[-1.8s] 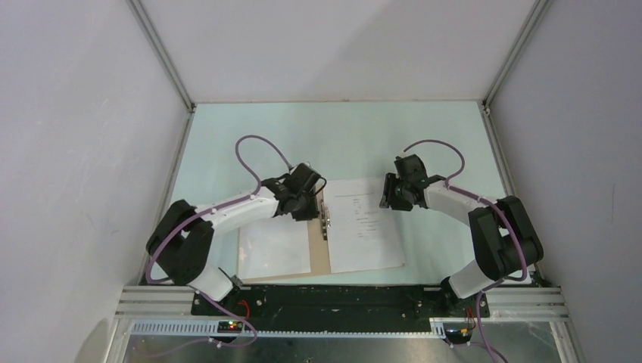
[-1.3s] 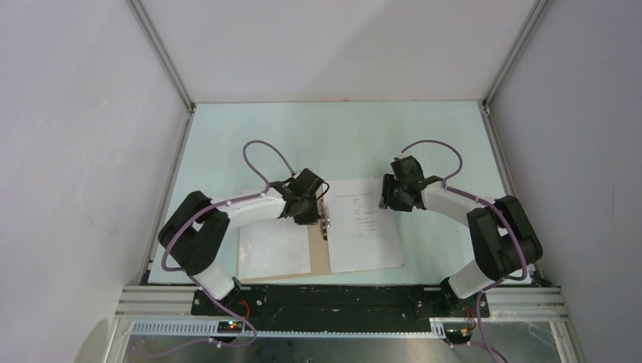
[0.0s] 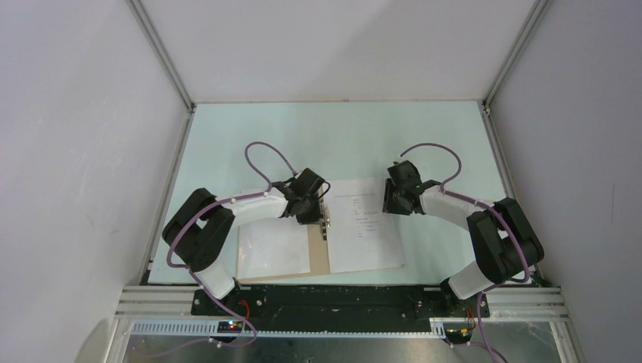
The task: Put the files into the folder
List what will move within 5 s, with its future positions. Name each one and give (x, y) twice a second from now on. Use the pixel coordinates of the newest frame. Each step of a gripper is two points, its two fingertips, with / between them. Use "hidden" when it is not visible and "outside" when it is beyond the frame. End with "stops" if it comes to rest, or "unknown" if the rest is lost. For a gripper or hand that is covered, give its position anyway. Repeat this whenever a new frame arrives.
robot's left gripper: (319, 221)/(319, 221) (319, 221)/(319, 221) (320, 221)/(320, 221) (321, 221)/(321, 221) (321, 221)/(322, 221) (322, 221)/(322, 221) (315, 221)/(321, 220) (336, 245)/(336, 245) (346, 266)/(346, 266) (347, 280)/(347, 280) (347, 274)/(347, 274)
robot's right gripper: (383, 209)/(392, 210) (379, 210)/(393, 212) (373, 211)/(390, 213) (379, 206)/(398, 210) (382, 210)/(393, 212) (381, 210)/(392, 212) (379, 200)/(396, 203) (358, 173)/(362, 174) (351, 176)/(355, 177) (349, 175)/(353, 176) (346, 179)/(350, 179)

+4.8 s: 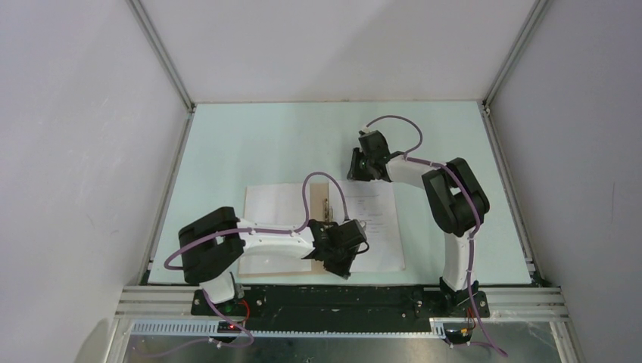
robot's left gripper: (347, 276)/(347, 276) (347, 274)/(347, 274) (346, 259)/(348, 260) (314, 211)/(314, 211) (311, 207)/(311, 207) (315, 209)/(315, 209) (317, 208)/(317, 208) (318, 207)/(318, 207) (318, 207)/(318, 207) (310, 206)/(310, 206) (310, 207)/(310, 207)
robot's right gripper: (348, 177)/(352, 178) (346, 179)/(349, 180) (342, 167)/(353, 168) (359, 170)/(375, 172) (376, 180)/(401, 185) (366, 184)/(391, 187) (366, 183)/(391, 186) (365, 186)/(390, 189) (367, 178)/(392, 180) (330, 209)/(345, 207) (326, 215)/(332, 214)

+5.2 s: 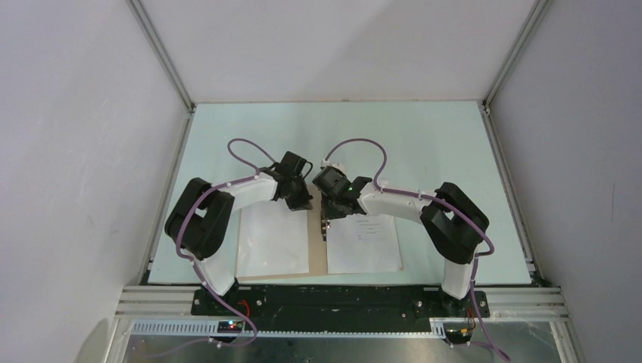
white printed paper sheets: (362, 227) (361, 227) (358, 228) (356, 227) (351, 218) (351, 211) (352, 210) stops

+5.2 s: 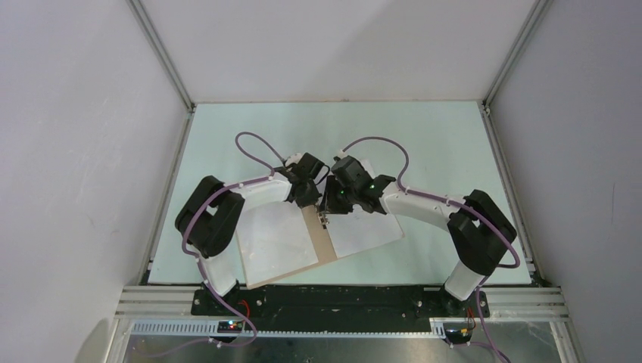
robot's right gripper: (320, 210)/(324, 210) (320, 208)/(325, 209) (319, 211)/(323, 211) (317, 213)/(320, 213) (318, 215)/(320, 215) (318, 218)/(321, 218) (321, 222)/(323, 222) (325, 224)/(327, 223) (330, 222)/(331, 222) (334, 221)/(335, 221) (336, 221)/(337, 222)

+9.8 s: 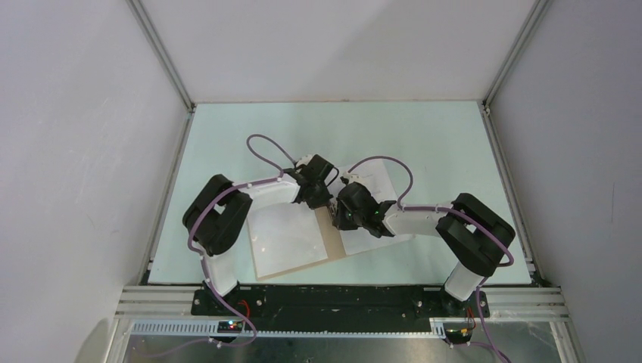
tan folder with metal clip: (324, 216) (324, 219) (323, 220) (322, 221) (321, 221) (322, 221) (328, 216) (335, 212) (340, 215) stops
white printed paper sheets: (365, 205) (365, 207) (364, 208) (363, 209) (362, 210) (363, 209) (370, 206) (377, 206) (383, 209) stops
robot's left gripper: (326, 204)/(326, 204) (326, 206)/(326, 206) (326, 206)/(326, 206) (321, 209)/(324, 208) (285, 191)/(306, 180) (239, 210)/(262, 193) (243, 220)/(266, 205) (247, 227)/(270, 213) (251, 228)/(273, 214) (248, 224)/(271, 209) (248, 224)/(271, 209)
robot's right gripper: (335, 224)/(336, 224) (334, 226)/(335, 226) (335, 231)/(338, 231) (339, 226)/(350, 225) (325, 216)/(341, 211) (326, 218)/(336, 214) (334, 207)/(336, 207) (340, 206)/(341, 206) (340, 210)/(350, 209) (342, 208)/(355, 205) (348, 206)/(349, 206)

